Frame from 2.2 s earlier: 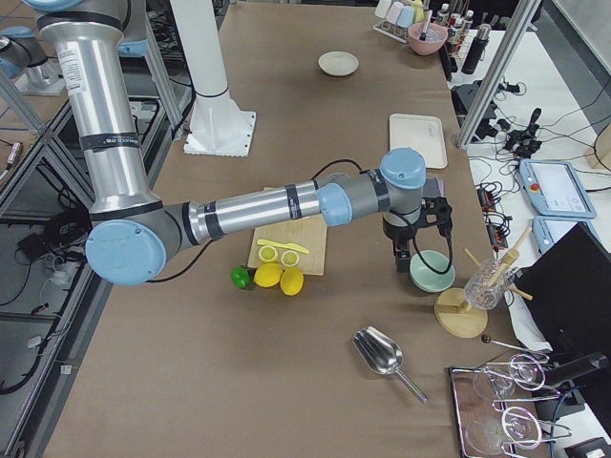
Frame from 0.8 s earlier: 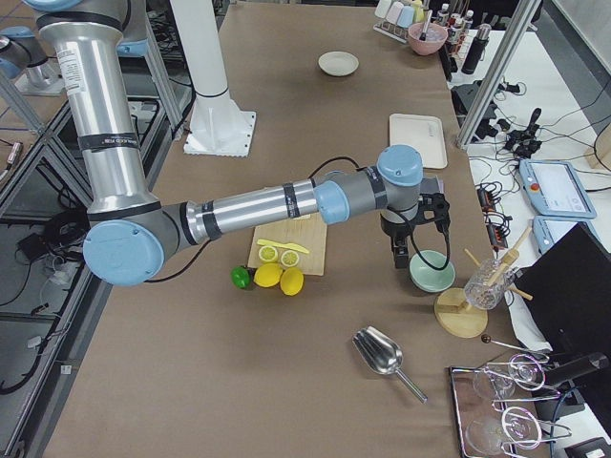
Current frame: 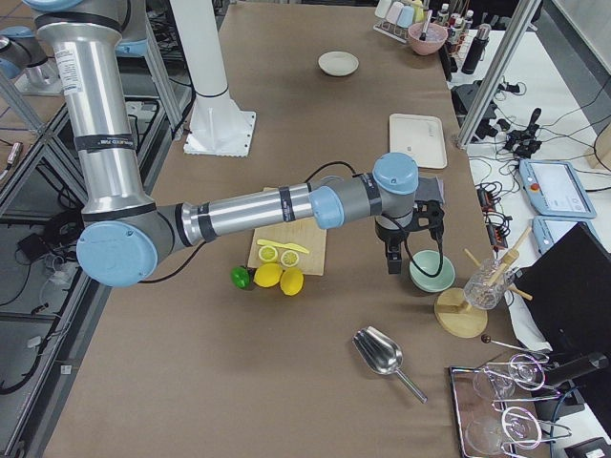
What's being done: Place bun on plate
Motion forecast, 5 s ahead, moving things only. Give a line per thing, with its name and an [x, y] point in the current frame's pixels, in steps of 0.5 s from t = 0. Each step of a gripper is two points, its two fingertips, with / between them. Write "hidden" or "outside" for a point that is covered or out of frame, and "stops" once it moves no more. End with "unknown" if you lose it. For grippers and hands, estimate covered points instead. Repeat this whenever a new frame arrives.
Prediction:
round cream plate: [338, 63] [338, 63] [338, 63] [338, 63] [338, 63] [338, 63] [340, 64] [342, 65] [349, 64] [356, 74] [364, 90]
robot's left gripper: outside [373, 11]/[369, 17] [364, 31]/[358, 37] [359, 41]/[352, 46] [354, 49]/[347, 54] [352, 53]/[346, 57] [350, 57]/[345, 59] [349, 58]/[349, 59] [354, 56]/[354, 56] [369, 57]/[369, 57] [368, 78]/[367, 78]
robot's right gripper: [390, 239]/[393, 270] [386, 243]/[389, 273] [387, 242]/[390, 273] [387, 241]/[390, 271] [387, 239]/[391, 270] [387, 238]/[390, 269] [389, 237]/[392, 268] [389, 237]/[393, 267] [390, 234]/[394, 265] [389, 232]/[393, 263] [391, 226]/[396, 256]

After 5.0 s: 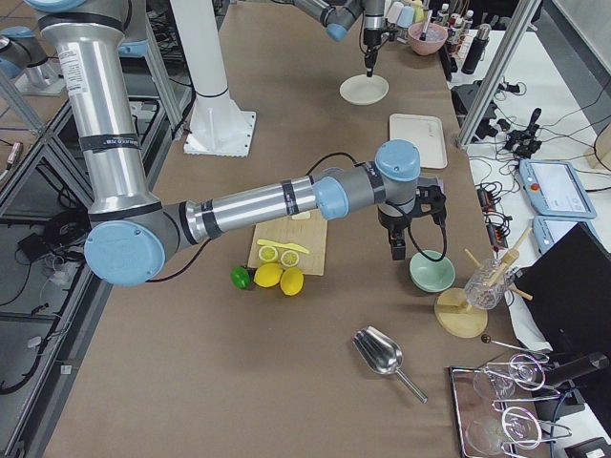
round cream plate: [364, 90] [352, 107] [341, 124] [332, 137] stops
robot's left gripper: [368, 78]/[367, 78] [353, 104]/[353, 104] [337, 118]/[336, 119] [338, 114]/[334, 117] [360, 84]/[355, 89] [375, 58]/[371, 62] [382, 39]/[377, 43] [385, 34]/[380, 39] [388, 28]/[383, 33] stops
robot's right gripper: [391, 226]/[396, 256] [391, 221]/[396, 251] [392, 217]/[398, 246] [391, 213]/[398, 241] [387, 202]/[395, 228] [374, 194]/[383, 219] [356, 183]/[361, 207] [336, 189]/[339, 212] [316, 196]/[319, 217] [308, 199]/[311, 220] [302, 202]/[305, 222]

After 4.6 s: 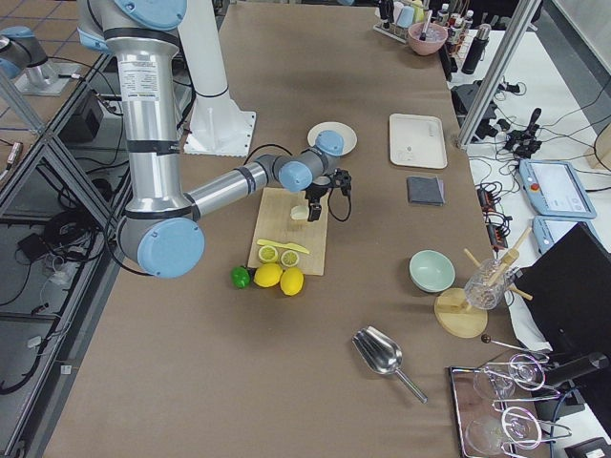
pale bun: [301, 212] [301, 212] [301, 212] [302, 211] [323, 187] [346, 163] [355, 143] [349, 131] [341, 130] [335, 133] [339, 139]
robot's right gripper: [307, 200]/[310, 220] [302, 203]/[305, 223] [302, 206]/[305, 222] [305, 209]/[306, 213] [324, 194]/[324, 196] [353, 160]/[353, 162] [359, 138]/[360, 140] [351, 126]/[352, 128] [341, 129]/[342, 130] [331, 125]/[337, 133] [328, 117]/[339, 132]

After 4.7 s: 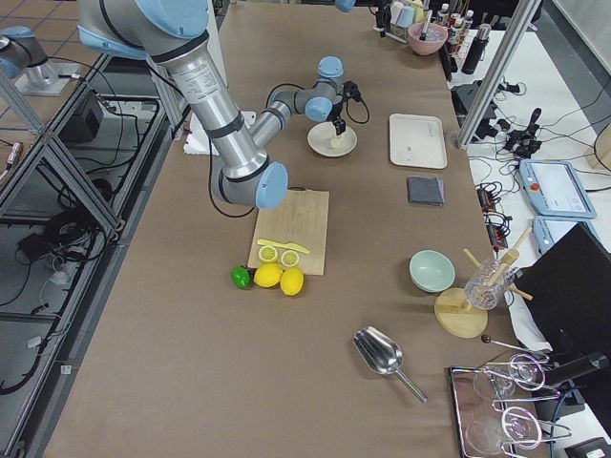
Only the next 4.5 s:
robot's left gripper: [386, 34]/[381, 39] [386, 34]/[381, 39] [388, 30]/[384, 35] [395, 8]/[395, 13] outside outside outside outside outside outside
robot's right gripper: [329, 122]/[338, 134] [328, 115]/[339, 130] [356, 120]/[365, 137] [390, 147]/[401, 167] [415, 176]/[429, 197] [417, 210]/[432, 235] [416, 236]/[429, 264] [416, 244]/[426, 273] [413, 252]/[420, 283] [412, 252]/[419, 283]

